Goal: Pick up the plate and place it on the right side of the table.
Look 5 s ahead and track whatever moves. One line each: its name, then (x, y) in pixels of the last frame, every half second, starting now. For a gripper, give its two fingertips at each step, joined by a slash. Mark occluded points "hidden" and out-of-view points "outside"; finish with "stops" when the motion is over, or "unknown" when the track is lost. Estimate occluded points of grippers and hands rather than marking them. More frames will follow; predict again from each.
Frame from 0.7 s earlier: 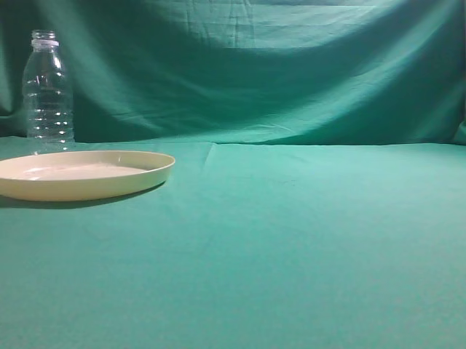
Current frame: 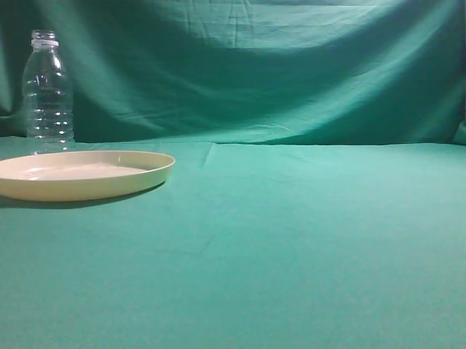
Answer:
cream round plate: (82, 175) (82, 175) (82, 175) (82, 175) (82, 175) (82, 175) (82, 175) (82, 175) (86, 173) (128, 131) (255, 60)
black two-finger gripper: outside outside outside outside (406, 16)/(413, 17) (242, 91)/(268, 92) (155, 151)/(207, 151) (158, 163)/(189, 166) (164, 163)/(179, 165) (196, 106)/(205, 103) (305, 26)/(313, 24)

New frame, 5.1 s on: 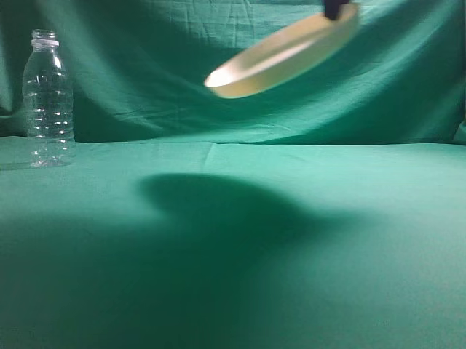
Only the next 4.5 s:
cream round plate: (282, 52) (404, 129) (430, 170) (431, 177) stops

